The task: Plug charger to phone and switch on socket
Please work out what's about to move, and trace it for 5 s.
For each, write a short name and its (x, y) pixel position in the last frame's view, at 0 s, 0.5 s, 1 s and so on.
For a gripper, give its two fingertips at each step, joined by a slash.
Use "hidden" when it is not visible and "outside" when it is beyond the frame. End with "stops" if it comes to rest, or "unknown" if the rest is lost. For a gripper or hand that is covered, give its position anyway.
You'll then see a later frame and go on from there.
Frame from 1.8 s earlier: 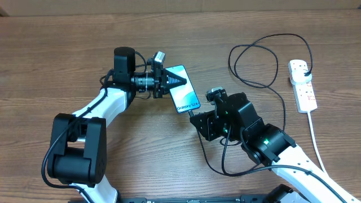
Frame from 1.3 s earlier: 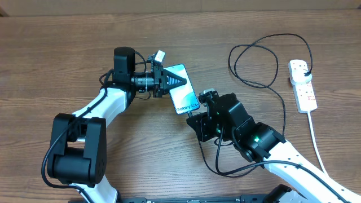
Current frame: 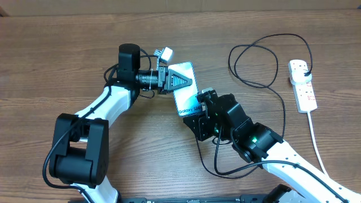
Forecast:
Galaxy smartphone: (185, 89) (201, 99) (177, 102) (185, 100) (185, 107) (185, 105) (189, 106) (192, 106) stops
robot's left gripper: (192, 83)/(192, 82) (205, 93)/(205, 93) (177, 95)/(178, 95) (190, 94)/(191, 94) (185, 102)/(193, 99) (182, 100)/(198, 95) (179, 101)/(200, 99) (177, 100)/(198, 98) (137, 91)/(164, 92) (74, 137)/(112, 131) (63, 142)/(102, 133)
robot's right gripper: (186, 119)/(190, 117) (201, 107)/(219, 99) (207, 99)/(228, 95) (204, 98)/(225, 95) (202, 97)/(225, 94) (200, 97)/(224, 94) (199, 97)/(224, 94) (198, 99)/(225, 96) (245, 97)/(245, 97) (320, 97)/(320, 97) (317, 85)/(317, 85)

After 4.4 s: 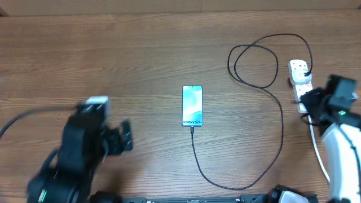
robot's left gripper: (94, 124)/(128, 122) (64, 141)/(102, 133) (46, 158)/(85, 142) (44, 161)/(83, 145) (38, 173)/(77, 156) (35, 199)/(73, 180) (31, 194)/(69, 175) (77, 122)/(109, 117) (100, 119)/(129, 118) stops
robot's right gripper: (311, 100)/(311, 100) (319, 84)/(319, 84) (315, 84)/(315, 84) (310, 83)/(310, 83) (333, 55)/(333, 55) outside (355, 61)/(355, 61) (334, 71)/(334, 71) (346, 106)/(346, 106) outside outside

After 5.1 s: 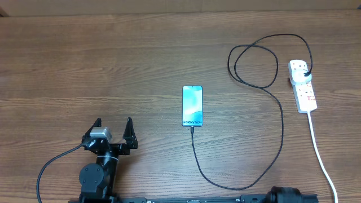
robot's right gripper: outside outside outside (304, 124)/(335, 114) (270, 110)/(294, 105) (265, 111)/(287, 114) (267, 111)/(289, 115) (265, 112)/(293, 114) stops

